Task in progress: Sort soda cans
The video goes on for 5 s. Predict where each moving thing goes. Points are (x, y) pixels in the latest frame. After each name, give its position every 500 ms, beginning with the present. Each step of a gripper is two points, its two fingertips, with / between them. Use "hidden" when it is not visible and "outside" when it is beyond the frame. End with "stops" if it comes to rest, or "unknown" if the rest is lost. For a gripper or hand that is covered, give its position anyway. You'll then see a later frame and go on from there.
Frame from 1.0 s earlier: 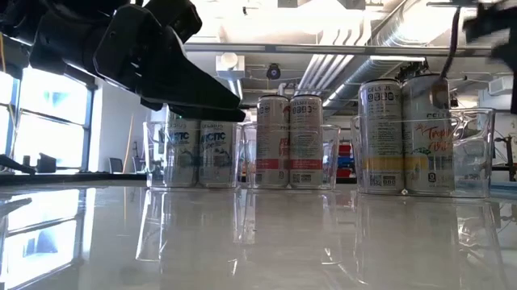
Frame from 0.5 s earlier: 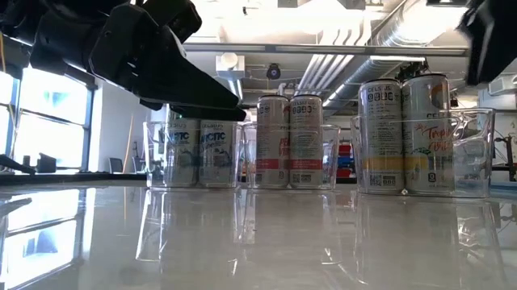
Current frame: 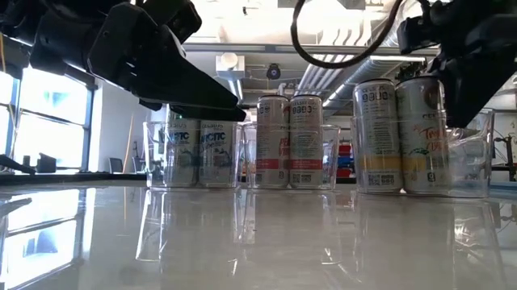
clear bin for yellow cans: (422, 154) (409, 155) (396, 157) (389, 158) (382, 158) stops
yellow-striped Celsius can: (377, 136) (373, 138) (368, 141) (362, 142) (355, 143) (351, 143) stops
yellow-striped Celsius can: (423, 135) (414, 138) (404, 140) (396, 142) (388, 143) (384, 144) stops
robot's left gripper: (242, 116)/(233, 102) (242, 116)/(233, 103) (242, 116)/(233, 102) (242, 116)/(234, 102) (242, 116)/(234, 102) (242, 114)/(234, 98) (226, 22)/outside (189, 19)/(189, 11) (160, 24)/(160, 24) (129, 35)/(129, 35) (124, 63)/(124, 63)
robot's right gripper: (449, 144)/(443, 143) (453, 146)/(452, 146) (438, 150)/(438, 150) (412, 153)/(412, 153) (401, 153)/(399, 153) (424, 139)/(412, 139) (438, 71)/(427, 81) (397, 15)/(391, 23) (396, 45)/(395, 46) (411, 69)/(411, 69) (407, 88)/(406, 88)

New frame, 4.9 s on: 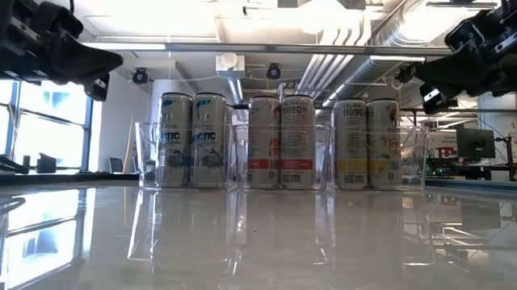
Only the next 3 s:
robot's right gripper: (406, 88)/(406, 88) (400, 106)/(400, 106) (410, 72)/(410, 72) (412, 78)/(412, 78) stops

